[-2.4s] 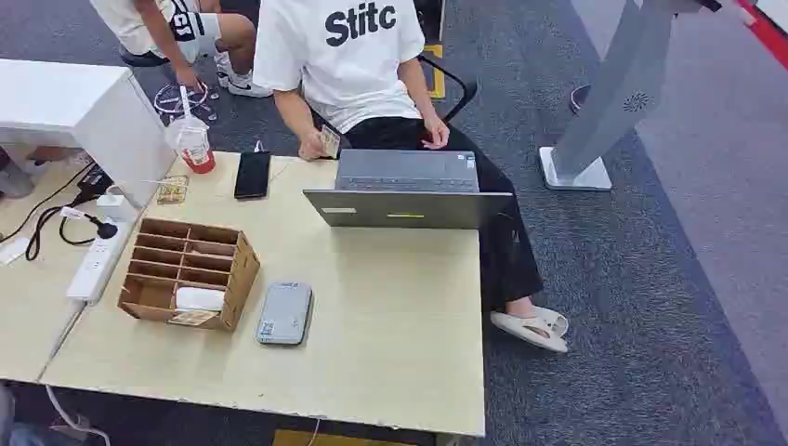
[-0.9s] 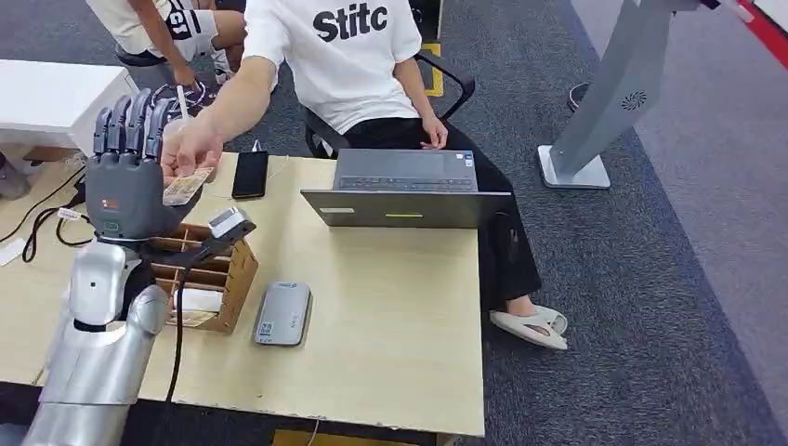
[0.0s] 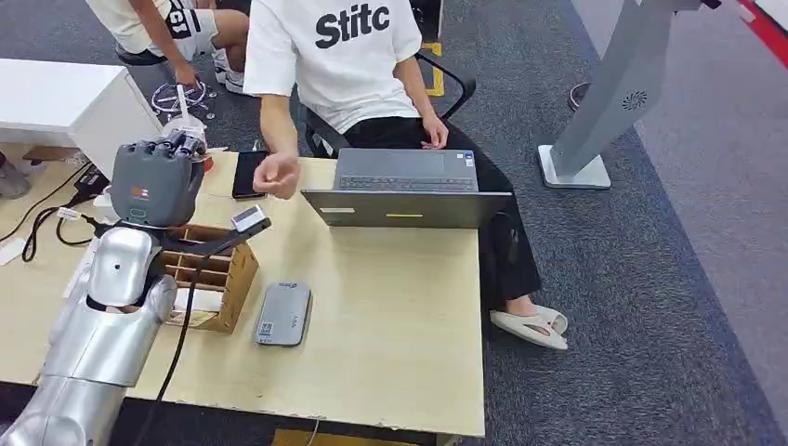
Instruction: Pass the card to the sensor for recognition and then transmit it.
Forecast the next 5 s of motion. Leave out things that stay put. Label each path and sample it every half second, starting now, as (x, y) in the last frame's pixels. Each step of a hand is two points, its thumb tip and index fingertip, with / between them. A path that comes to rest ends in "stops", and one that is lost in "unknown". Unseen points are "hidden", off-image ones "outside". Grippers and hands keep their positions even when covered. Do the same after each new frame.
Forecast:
small printed card: (192, 169) (228, 190) (241, 205) (249, 235) (265, 273) (276, 294) (279, 301) (259, 275) (209, 211) (182, 173) (202, 176)
grey robot hand: (197, 168)/(195, 149) (225, 193)/(227, 179) (238, 209)/(241, 195) (251, 238)/(255, 225) (265, 276)/(270, 262) (276, 296)/(281, 283) (280, 303)/(286, 291) (260, 278)/(264, 266) (206, 216)/(208, 205) (173, 179)/(175, 168) (183, 190)/(178, 160)
human hand on the left: (265, 179)/(255, 186) (287, 216)/(289, 222) (288, 219)/(293, 227) (288, 219)/(293, 227) (289, 219)/(294, 227) (290, 219)/(295, 227) (291, 219)/(295, 227) (291, 219)/(295, 227) (225, 191)/(226, 202) (170, 165)/(172, 179) (193, 170)/(194, 182)
bystander's hand: (193, 81)/(190, 89) (194, 81)/(191, 89) (195, 81)/(191, 89) (196, 81)/(192, 90) (193, 76)/(189, 85) (195, 73)/(190, 83) (198, 73)/(194, 83) (202, 70)/(198, 80) (205, 66)/(201, 77) (211, 62)/(207, 73) (217, 61)/(213, 72)

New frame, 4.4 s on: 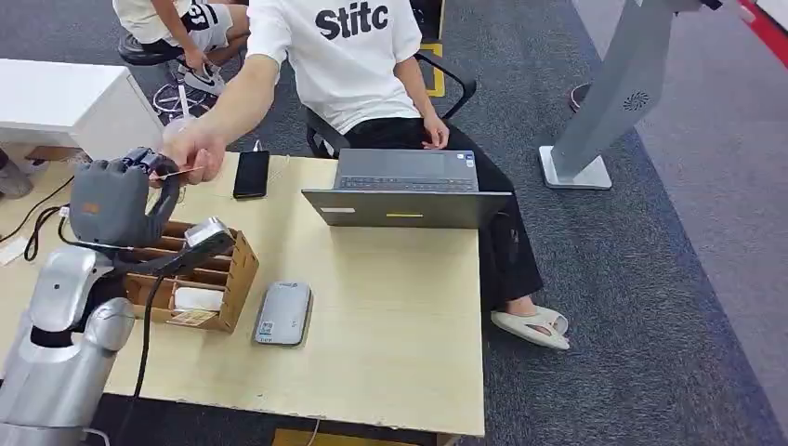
small printed card: (181, 172) (185, 174) (251, 182) (281, 196) (304, 207) stops
plastic cup of red drink: (192, 145) (192, 145) (192, 145) (192, 145) (192, 145) (245, 99) (326, 42) (357, 26) (357, 28) (318, 61) (235, 110)
grey robot hand: (172, 179)/(174, 168) (176, 180)/(179, 169) (202, 217)/(177, 136) (212, 259)/(205, 177) (213, 299)/(223, 216) (199, 322)/(216, 239) (202, 352)/(221, 272) (204, 368)/(225, 291) (202, 337)/(218, 266) (199, 337)/(216, 266) (193, 340)/(211, 269)
human hand on the left: (169, 165)/(170, 180) (174, 164)/(179, 177) (248, 187)/(236, 193) (233, 135)/(223, 139) (212, 99)/(197, 103) (246, 86)/(219, 77) (325, 40)/(302, 21) (352, 22)/(335, 1) (352, 24)/(338, 1) (310, 61)/(292, 40) (239, 108)/(208, 88)

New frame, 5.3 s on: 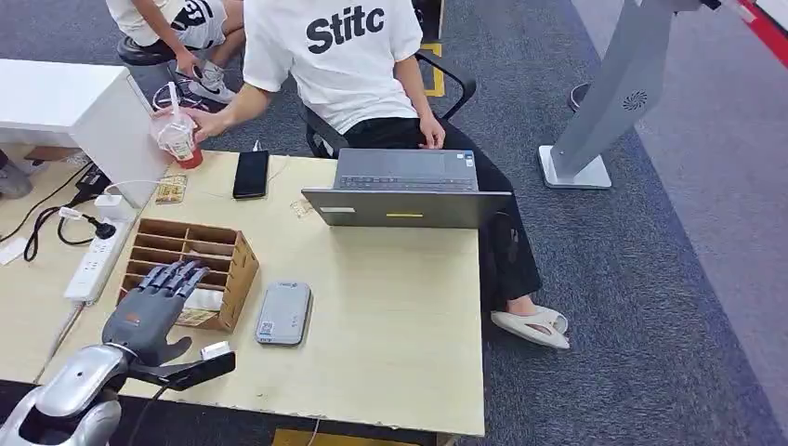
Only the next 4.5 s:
small printed card: (192, 318) (192, 318) (192, 318) (189, 318) (185, 314) (175, 292) (166, 270) (144, 234) (119, 194) (95, 154)
grey robot hand: (188, 341)/(207, 270) (174, 344)/(192, 274) (174, 339)/(191, 285) (176, 329)/(186, 296) (177, 316)/(181, 300) (171, 295)/(177, 281) (165, 274)/(172, 261) (138, 238)/(144, 224) (106, 199)/(109, 181) (74, 160)/(75, 139)
human hand on the left: (195, 136)/(154, 117) (222, 95)/(209, 103) (208, 223)/(179, 237) (199, 224)/(174, 233) (197, 221)/(177, 226) (224, 196)/(215, 203) (251, 171)/(252, 181) (208, 160)/(213, 172) (148, 153)/(154, 167) (89, 145)/(95, 161)

